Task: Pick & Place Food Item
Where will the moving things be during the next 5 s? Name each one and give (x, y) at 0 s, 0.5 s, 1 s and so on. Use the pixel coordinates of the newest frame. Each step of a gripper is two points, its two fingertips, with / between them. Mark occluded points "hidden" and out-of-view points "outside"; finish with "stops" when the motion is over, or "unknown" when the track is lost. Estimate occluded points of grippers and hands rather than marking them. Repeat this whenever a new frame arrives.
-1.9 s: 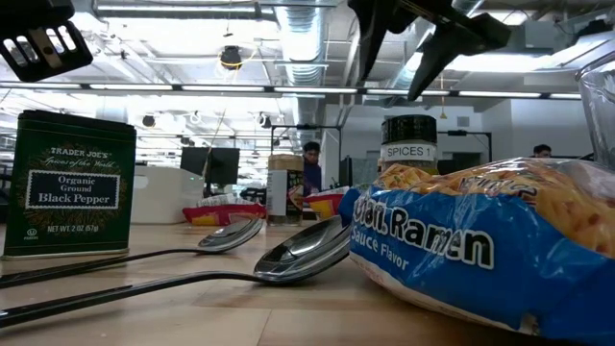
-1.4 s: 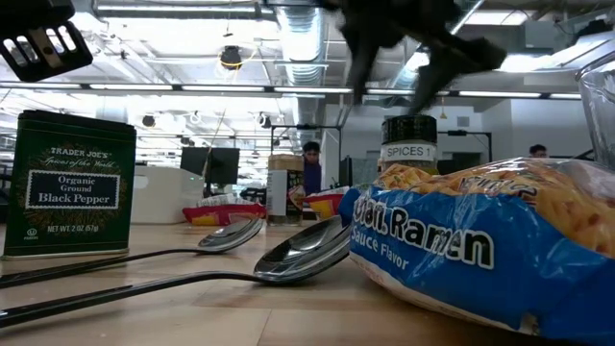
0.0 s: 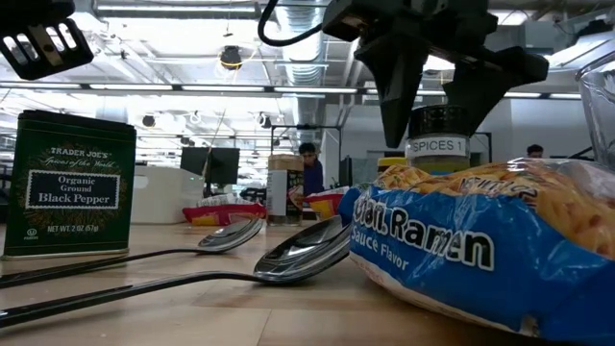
spice jar with black lid: (437, 170) (437, 170) (436, 170) (434, 169) (434, 169) (434, 139) (432, 65) (528, 15) hidden hidden hidden
robot's right gripper: (396, 148)/(448, 160) (403, 148)/(455, 160) (408, 149)/(449, 159) (409, 149)/(449, 158) (408, 149)/(448, 159) (400, 125)/(438, 136) (400, 34)/(430, 49) outside outside outside outside

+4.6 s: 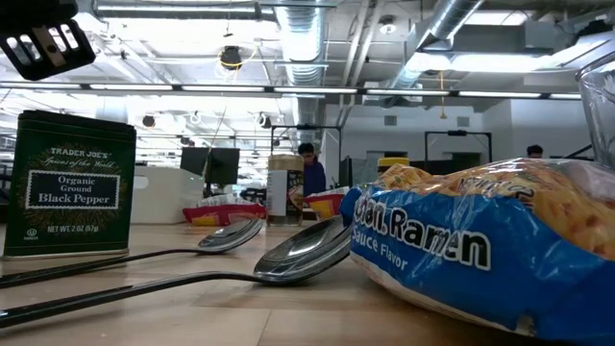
robot's left gripper: (49, 2)/outside (50, 2)/outside (50, 2)/outside (50, 2)/outside (50, 2)/outside (50, 2)/outside (50, 2)/outside outside outside outside outside

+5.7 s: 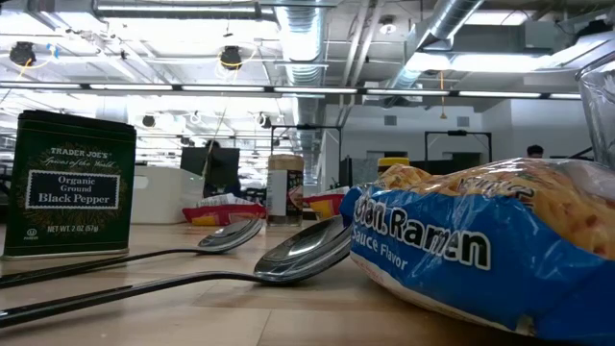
green black pepper tin: (71, 185) (71, 185) (71, 185) (71, 185) (71, 185) (71, 185) (86, 187) (88, 188) (86, 188) (89, 188) (97, 188)
robot's left gripper: outside outside outside outside (17, 106)/outside (19, 162)/outside (68, 194)/(59, 179) (159, 174)/(151, 164) (101, 193)/(74, 175) (87, 198)/(69, 190) (138, 181)/(123, 172)

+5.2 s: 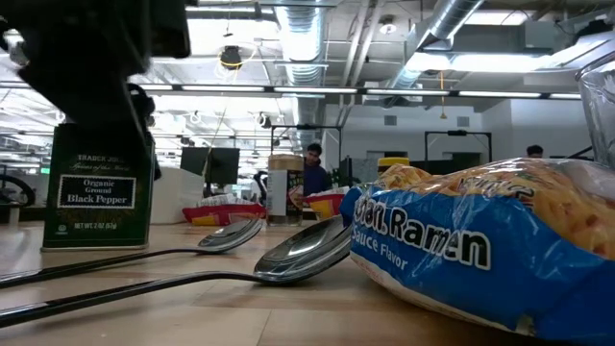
green black pepper tin: (100, 188) (100, 188) (126, 189) (160, 189) (171, 190) (168, 190) (165, 190) (164, 190) (164, 190) (167, 190) (171, 190)
robot's left gripper: (160, 179)/(151, 169) (123, 193)/(101, 181) (126, 189)/(114, 185) (188, 167)/(174, 162) (191, 171)/(174, 161) (134, 196)/(102, 190) (107, 221)/(72, 229) (142, 219)/(114, 216) (169, 210)/(146, 206) (169, 210)/(148, 207) (173, 211)/(154, 207)

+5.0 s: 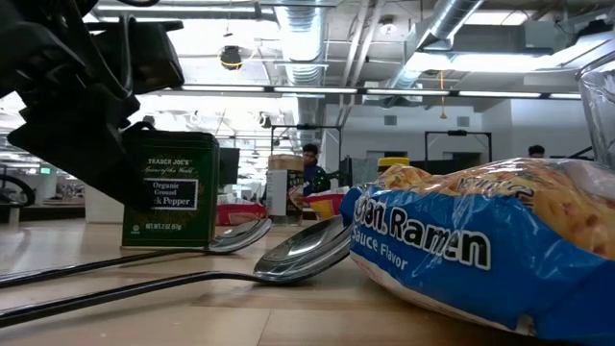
green black pepper tin: (171, 190) (173, 190) (173, 190) (174, 190) (172, 178) (178, 65) (160, 17) (136, 14) (123, 11) stops
robot's left gripper: (173, 211)/(154, 207) (183, 207)/(163, 205) (181, 217)/(166, 217) (179, 217)/(169, 216) (179, 204)/(169, 201) (188, 75)/(178, 54) (173, 45)/(157, 16) (144, 29)/outside (136, 24)/outside stops

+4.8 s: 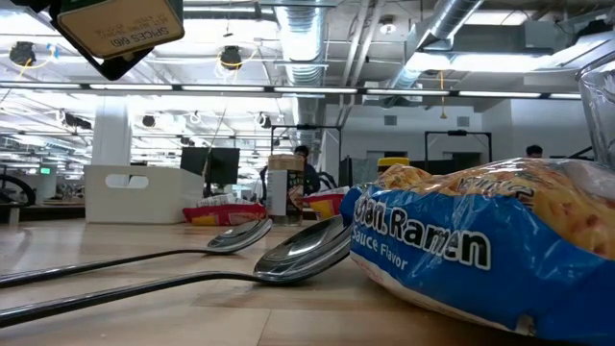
green black pepper tin: (121, 11) (121, 11) (86, 5) (98, 5) (176, 4) (255, 3) (259, 0) hidden hidden hidden hidden
robot's left gripper: (137, 25)/outside (137, 25)/outside (117, 18)/outside (124, 17)/outside (179, 26)/outside (257, 3)/outside outside outside outside outside outside

